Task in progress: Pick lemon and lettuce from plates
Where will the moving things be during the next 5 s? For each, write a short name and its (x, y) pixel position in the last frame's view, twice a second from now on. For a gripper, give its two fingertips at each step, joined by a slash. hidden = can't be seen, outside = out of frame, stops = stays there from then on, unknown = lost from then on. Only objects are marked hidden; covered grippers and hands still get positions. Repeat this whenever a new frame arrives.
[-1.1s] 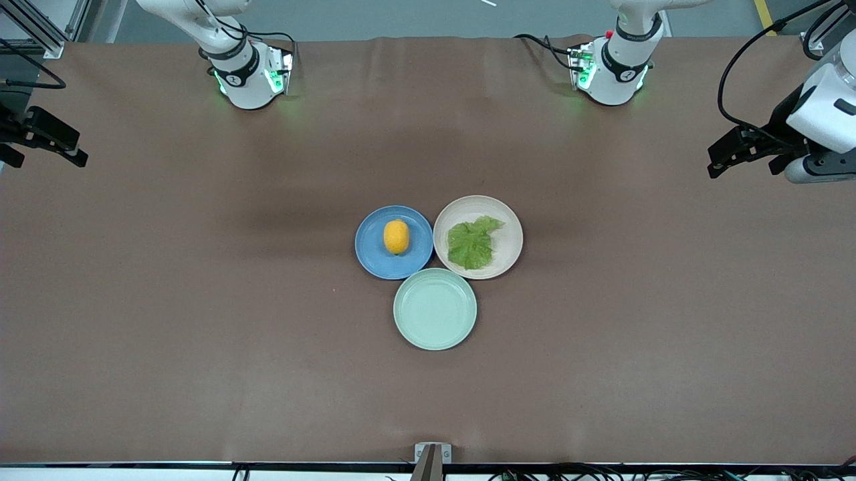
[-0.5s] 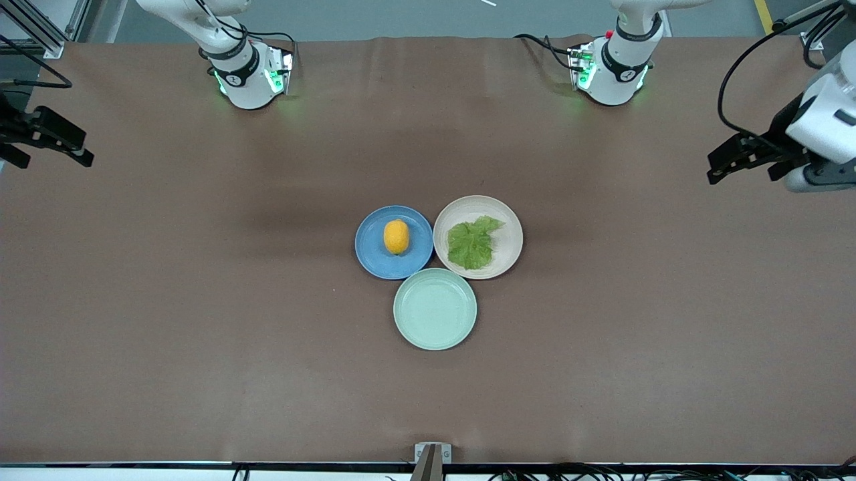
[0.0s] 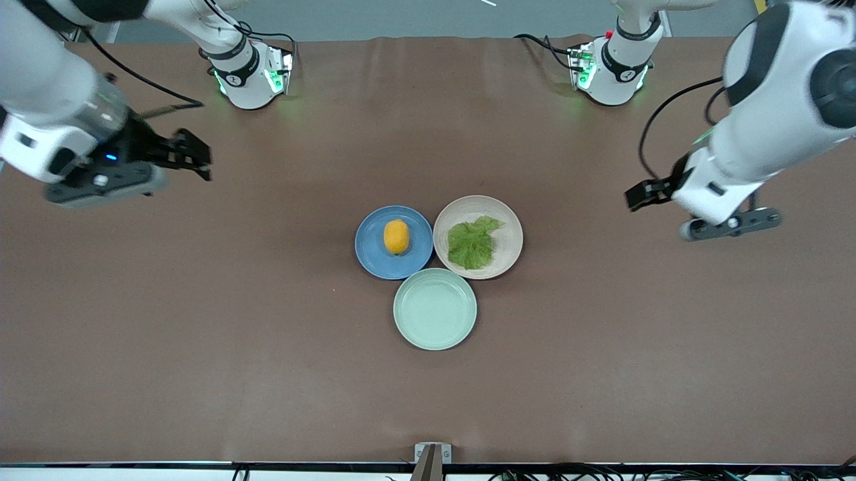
yellow lemon: (396, 237) (396, 237) (396, 237) (396, 237) (396, 237) (396, 237) (396, 237) (356, 237) (276, 239) (200, 255) (174, 268)
green lettuce leaf: (472, 243) (472, 243) (472, 243) (472, 243) (472, 243) (472, 243) (472, 243) (503, 251) (565, 267) (611, 279) (625, 285)
robot's left gripper: (633, 207)/(681, 199) (540, 234)/(578, 218) (490, 248)/(516, 221) (481, 255)/(494, 225) (477, 249)/(484, 223) (482, 248)/(487, 227) (483, 239)/(483, 237) (499, 255)/(500, 253) (572, 266)/(572, 265) (643, 280)/(644, 279) (635, 297)/(645, 278)
robot's right gripper: (153, 190)/(208, 177) (221, 204)/(271, 186) (319, 197)/(364, 190) (367, 223)/(405, 220) (372, 235)/(408, 233) (379, 235)/(413, 234) (382, 235)/(410, 235) (385, 236)/(408, 235) (295, 221)/(323, 223) (162, 256)/(190, 255) (172, 267)/(196, 266)

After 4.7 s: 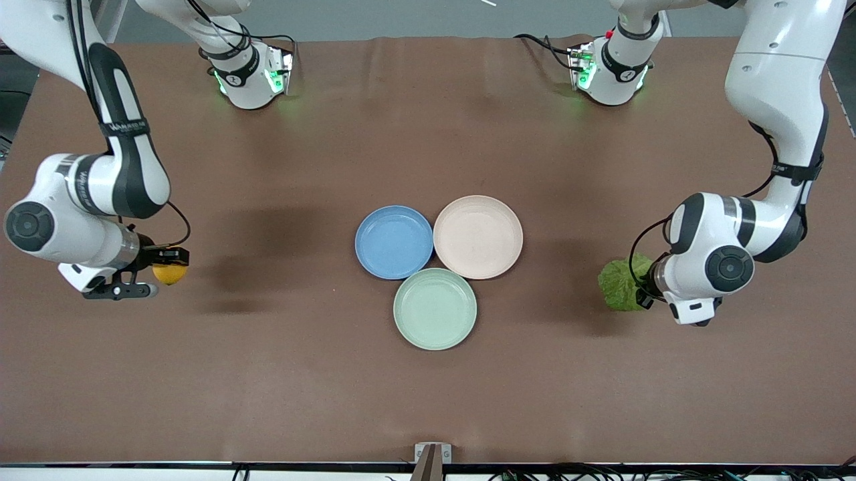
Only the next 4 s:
yellow lemon: (170, 267) (177, 269) (184, 270) (191, 271) stops
robot's left gripper: (640, 286)/(643, 281) (652, 312)/(669, 285) (739, 289)/(781, 267) (753, 227)/(806, 213) (752, 188)/(810, 178) (734, 168)/(787, 161) (719, 162)/(773, 158) stops
robot's right gripper: (157, 262)/(183, 261) (174, 268)/(197, 268) (179, 269)/(203, 269) (146, 249)/(186, 248) (88, 196)/(137, 194) (59, 188)/(113, 186) (37, 183)/(95, 182) stops

